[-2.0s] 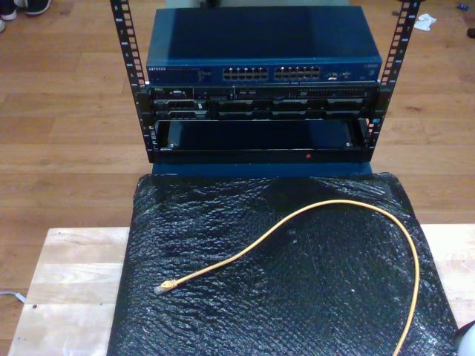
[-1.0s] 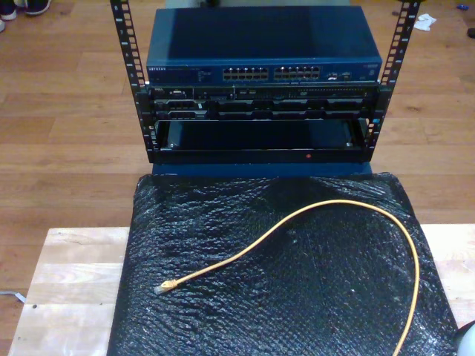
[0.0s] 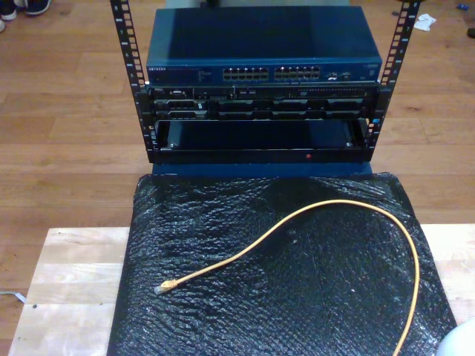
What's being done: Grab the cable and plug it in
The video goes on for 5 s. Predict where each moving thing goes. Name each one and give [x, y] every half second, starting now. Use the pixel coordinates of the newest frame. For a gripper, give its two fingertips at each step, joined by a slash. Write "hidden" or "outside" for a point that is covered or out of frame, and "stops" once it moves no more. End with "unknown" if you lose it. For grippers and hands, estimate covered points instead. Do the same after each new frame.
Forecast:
robot's left gripper: outside outside outside outside outside [5, 341]/outside [25, 326]/outside [33, 320]/outside [36, 324]/outside stops
robot's right gripper: outside outside outside outside outside outside outside outside/[466, 146] [406, 174]/[388, 131] [346, 187]/[330, 144] [290, 207]/[272, 164]

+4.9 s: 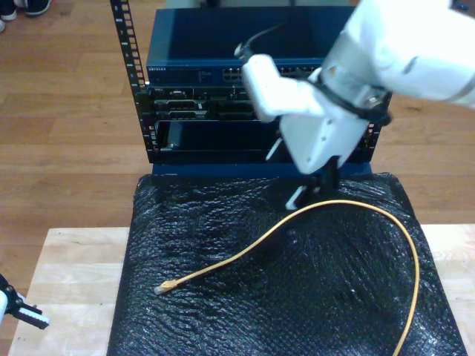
robot's right gripper: [298, 203]/[279, 160] [257, 227]/[240, 185] [220, 256]/[206, 213] [198, 275]/[184, 232] [188, 294]/[173, 252] [184, 299]/[171, 261] [190, 297]/[182, 255] [188, 290]/[182, 261] [186, 285]/[182, 263] [185, 284]/[180, 265] [183, 286]/[179, 270]

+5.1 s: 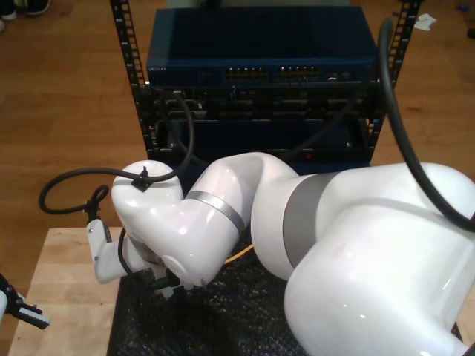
yellow ethernet cable: [327, 204] [327, 203] [342, 205] [369, 207] [389, 211] [399, 218] [408, 224] [414, 228] [418, 231] stops
robot's left gripper: [38, 326]/outside [38, 326]/outside [39, 326]/outside [49, 323]/outside [69, 313]/outside [139, 284]/[117, 337] [180, 219]/[165, 263] [212, 187]/[199, 229] [275, 194]/[264, 236] [281, 181]/[273, 221] [273, 182]/[269, 211]
robot's right gripper: [183, 286]/[179, 270] [180, 282]/[178, 276] [184, 268]/[182, 262] [224, 243]/[223, 238] [263, 233]/[262, 227] [277, 230]/[276, 225] [287, 234]/[287, 228] [299, 224]/[299, 218] [312, 212]/[312, 206] [306, 207]/[306, 201] [307, 206]/[307, 200]

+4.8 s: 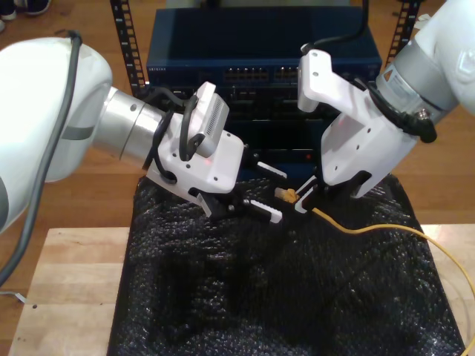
yellow ethernet cable: [417, 231] [417, 231] [416, 232] [415, 232] [415, 232] [415, 232] [415, 233] [411, 232] [393, 230] [377, 236] [369, 241]
robot's left gripper: [277, 182]/[272, 215] [273, 184]/[269, 209] [273, 186]/[270, 209] [277, 185]/[275, 202] [275, 187]/[274, 200] [275, 191]/[274, 201] [275, 195]/[275, 200] [275, 193]/[275, 198] [240, 184]/[239, 188] [222, 182]/[221, 184] [214, 167]/[212, 169]
robot's right gripper: [306, 206]/[306, 200] [306, 207]/[306, 201] [305, 208]/[306, 202] [301, 208]/[301, 203] [301, 208]/[301, 203] [300, 210]/[301, 204] [300, 210]/[300, 205] [304, 216]/[305, 180] [311, 199]/[312, 154] [322, 165]/[317, 109] [325, 171]/[314, 108]

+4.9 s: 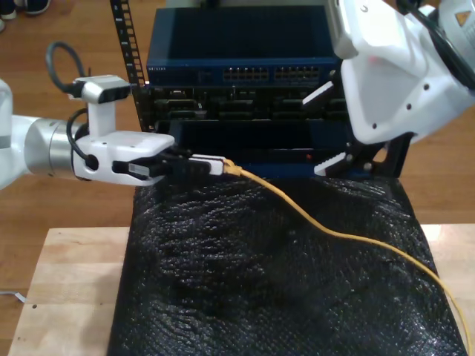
yellow ethernet cable: [370, 240] [365, 242] [360, 245] [355, 247] [346, 248] [337, 250] [335, 249] [335, 246] [334, 244] [333, 244] [334, 236]
robot's left gripper: [217, 169]/[216, 171] [213, 161]/[210, 162] [211, 166]/[207, 167] [206, 161]/[202, 162] [202, 158]/[196, 159] [199, 161]/[193, 161] [198, 162]/[192, 162] stops
robot's right gripper: [326, 168]/[316, 106] [298, 180]/[287, 109] [279, 187]/[266, 112] [247, 199]/[232, 124] [243, 189]/[231, 116] [233, 183]/[223, 123] [225, 173]/[218, 130] [222, 169]/[217, 142] [220, 167]/[217, 145] [216, 169]/[213, 149] [213, 164]/[212, 155]

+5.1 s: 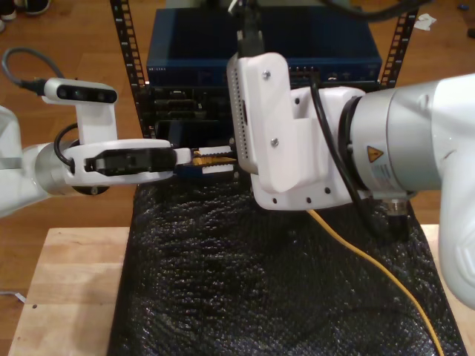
yellow ethernet cable: [334, 234] [332, 231] [342, 213] [368, 192] [394, 194] [405, 197] [406, 201] [405, 204] stops
robot's left gripper: [193, 162]/[187, 162] [200, 161]/[163, 159] [203, 156]/[159, 154] [209, 147]/[176, 147] [191, 145]/[178, 150] [130, 168]/[128, 178] [56, 191]/[58, 211] outside outside outside outside
robot's right gripper: [212, 164]/[211, 155] [212, 165]/[211, 156] [223, 145]/[222, 136] [285, 97]/[286, 89] [321, 102]/[322, 95] [338, 112]/[340, 106] [338, 118]/[340, 112] [338, 124]/[339, 117] [336, 129]/[337, 122] stops

